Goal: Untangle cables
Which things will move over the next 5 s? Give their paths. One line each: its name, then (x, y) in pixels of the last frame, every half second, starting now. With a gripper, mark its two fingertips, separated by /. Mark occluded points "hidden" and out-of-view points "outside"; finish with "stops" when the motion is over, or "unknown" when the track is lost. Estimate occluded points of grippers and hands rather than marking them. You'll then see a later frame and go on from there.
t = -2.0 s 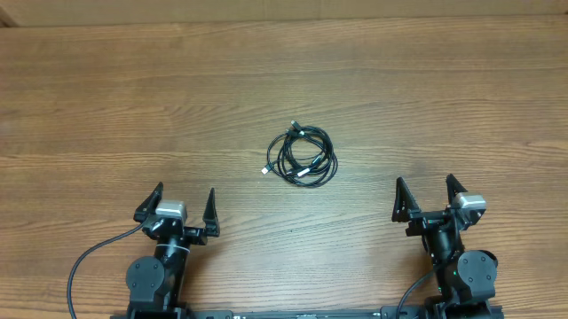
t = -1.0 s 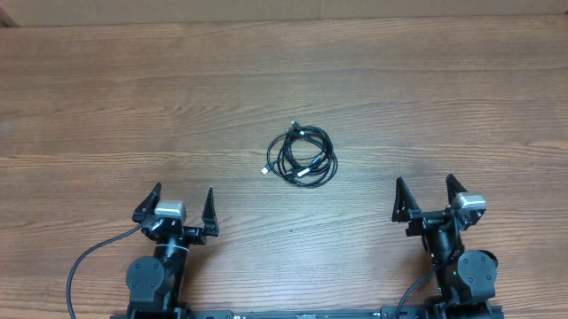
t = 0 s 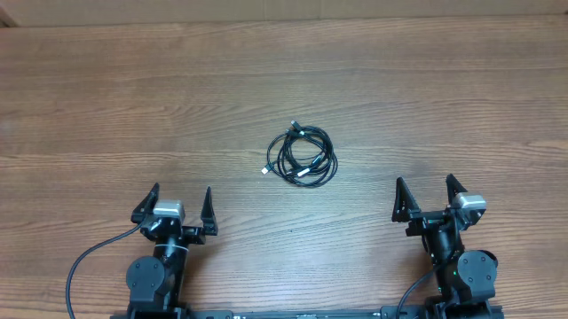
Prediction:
robot's left gripper: (160, 185)/(207, 188) (154, 186)/(203, 187) (170, 176)/(215, 181) (175, 168)/(219, 169) (183, 171)/(219, 151) (222, 131)/(264, 135) (235, 130)/(276, 136) (233, 140)/(274, 145) (233, 146)/(273, 151) stops
robot's right gripper: (402, 180)/(447, 177) (403, 180)/(447, 177) (403, 179)/(448, 177) (392, 185)/(432, 185) (381, 168)/(421, 173) (364, 133)/(402, 133) (362, 128)/(398, 133) (330, 158)/(362, 163) (321, 183)/(350, 183) (321, 173)/(349, 179) (331, 176)/(353, 181)

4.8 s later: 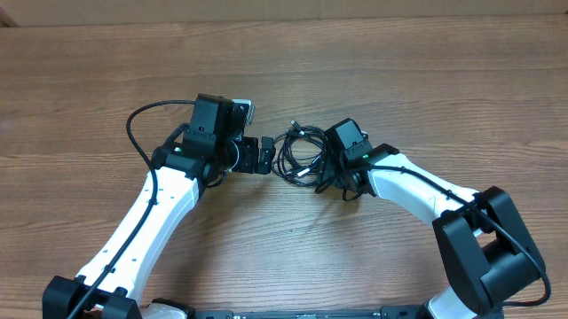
long thick black cable: (306, 158) (306, 159) (305, 158) (304, 158) (311, 168) (313, 175) (300, 163) (300, 159) (300, 155) (286, 149) (272, 129)
short black cable: (304, 154) (304, 155) (304, 155) (304, 156) (309, 165) (311, 173) (298, 161) (298, 159) (298, 155) (282, 152) (270, 131)
thin black cable: (293, 156) (293, 157) (292, 157) (292, 157) (298, 166) (298, 175) (288, 167) (289, 162) (291, 159) (275, 149) (268, 135)
robot's left gripper: (233, 147)/(273, 152) (232, 148)/(273, 153) (232, 149)/(273, 153) (232, 149)/(273, 153) (232, 149)/(273, 153) (257, 148)/(295, 155) (262, 149)/(294, 151) (275, 149)/(302, 139) (296, 143)/(299, 141) (268, 139)/(268, 139) (270, 128)/(271, 128)
robot's right gripper: (323, 173)/(349, 179) (336, 177)/(363, 183) (316, 178)/(347, 182) (312, 178)/(345, 181) (333, 187)/(356, 191) (337, 183)/(337, 183) (318, 155)/(318, 155) (307, 139)/(307, 139) (306, 143)/(306, 143) (370, 130)/(371, 130) (318, 131)/(347, 134)

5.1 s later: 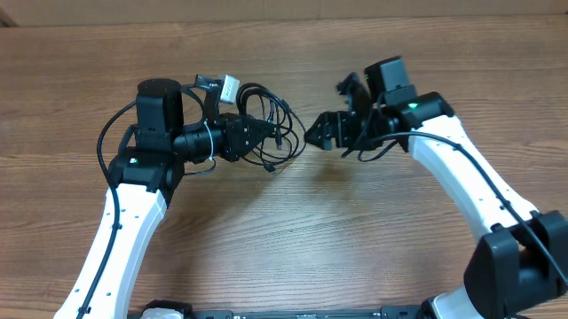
long thick black cable: (269, 125) (270, 122) (267, 121) (274, 121) (280, 125) (288, 145) (290, 154) (291, 154) (294, 157) (297, 162) (299, 165)
short black cable: (267, 127) (268, 124) (266, 123) (272, 123) (276, 127) (269, 145) (269, 153) (275, 154) (280, 157) (283, 162) (286, 166)
thin black cable: (267, 132) (268, 130) (266, 129) (272, 130) (273, 133) (261, 144) (260, 148) (268, 150) (272, 154) (275, 159) (278, 162)
robot's left gripper: (271, 127)/(271, 127) (273, 126)/(273, 126) (270, 124)/(271, 124) (270, 124)/(270, 124) (279, 129)/(279, 129) (228, 141)/(228, 141) (243, 143)/(243, 143) (262, 147)/(262, 147) (257, 145)/(273, 150) (239, 154)/(257, 153) (249, 161)/(249, 161)
robot's right gripper: (306, 140)/(334, 140) (293, 119)/(293, 119) (295, 138)/(300, 135) (293, 126)/(300, 106) (285, 130)/(285, 130) (410, 130)/(410, 130) (317, 147)/(336, 143) (276, 160)/(282, 137) (280, 152)/(280, 152) (281, 155)/(281, 155) (286, 147)/(286, 147)

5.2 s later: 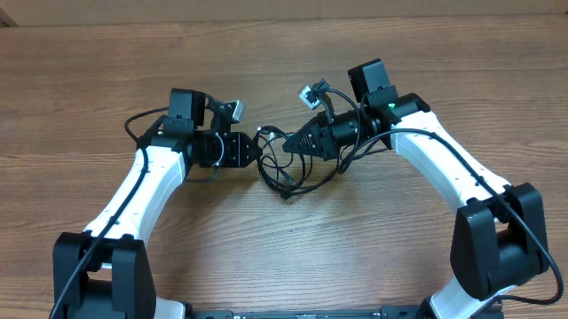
long thick black cable: (300, 165) (302, 165) (307, 165) (305, 165) (304, 161) (299, 144) (300, 161) (307, 168) stops
short black cable: (288, 166) (291, 166) (297, 168) (295, 169) (292, 166) (281, 145) (277, 158) (275, 162) (273, 165) stops
thin black cable: (280, 161) (283, 162) (287, 164) (282, 165) (275, 161) (255, 133) (234, 138) (256, 154) (255, 156) stops
robot's left gripper: (253, 155)/(259, 154) (253, 147)/(262, 147) (273, 157)/(273, 157) (253, 158)/(253, 158) (250, 149)/(250, 149) (205, 101)/(205, 101) (165, 98)/(166, 98) (217, 126)/(234, 122) (251, 151)/(269, 149) (254, 153)/(273, 151) (265, 156)/(290, 157)
robot's right gripper: (286, 147)/(286, 147) (286, 147)/(286, 147) (286, 147)/(286, 147) (305, 139)/(305, 139) (332, 143)/(332, 143) (336, 143)/(336, 143) (339, 144)/(339, 144) (309, 138)/(310, 138) (283, 136)/(284, 136) (282, 138)/(282, 138) (276, 141)/(276, 140)

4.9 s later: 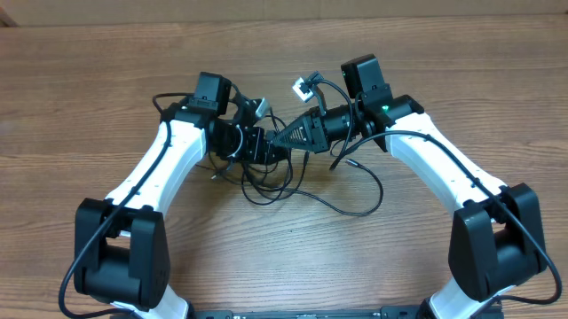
long thick black cable: (308, 172) (308, 174) (308, 174) (308, 174) (305, 172) (295, 160) (284, 148) (273, 136) (288, 117) (289, 172) (289, 172)
short black cable: (272, 168) (278, 169) (278, 169) (278, 169) (273, 167) (270, 148) (266, 130) (262, 112) (339, 105) (331, 149) (331, 151)
thin black cable: (255, 159) (255, 155) (255, 153) (255, 153) (253, 153) (248, 156) (244, 159) (240, 162) (214, 168) (215, 171) (227, 170)
robot's left gripper: (264, 154)/(286, 155) (264, 163)/(290, 164) (243, 164)/(269, 163) (229, 163)/(258, 159) (228, 164)/(258, 160) (227, 165)/(259, 160) (226, 155)/(259, 151) (225, 156)/(258, 151) (186, 155)/(216, 142) (220, 137)/(240, 132) (258, 153)/(281, 162)
robot's right gripper: (276, 141)/(276, 141) (317, 139)/(342, 143) (316, 163)/(337, 167) (298, 173)/(317, 177) (296, 174)/(296, 175) (275, 165)/(275, 165) (263, 129)/(263, 129) (270, 84)/(270, 84) (377, 62)/(377, 62) (353, 110)/(383, 116) (308, 165)/(334, 151)

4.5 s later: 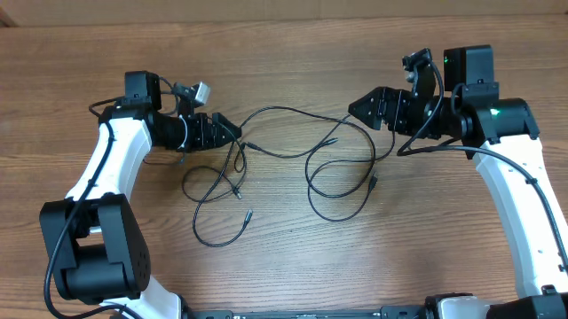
long thick black cable: (289, 172) (289, 172) (289, 172) (290, 172) (289, 173) (291, 173) (292, 173) (294, 174) (295, 174) (295, 173) (282, 123)
thin black cable: (215, 171) (227, 170) (240, 168) (248, 166) (254, 164) (268, 153) (282, 142) (296, 131) stops
robot's left gripper: (220, 137)/(240, 132) (258, 153)/(281, 162) (273, 146)/(294, 155) (289, 147)/(308, 157) (287, 153)/(306, 161) (262, 154)/(283, 161) (213, 139)/(239, 136) (239, 134)/(269, 140) (256, 114)/(289, 131) (272, 134)/(278, 136) (256, 44)/(257, 44)
robot's right gripper: (353, 110)/(383, 116) (308, 165)/(334, 151) (291, 170)/(314, 152) (288, 174)/(299, 164) (294, 164)/(294, 164) (343, 132)/(343, 132) (344, 31)/(344, 31) (357, 89)/(409, 91) (402, 96)/(453, 109) stops

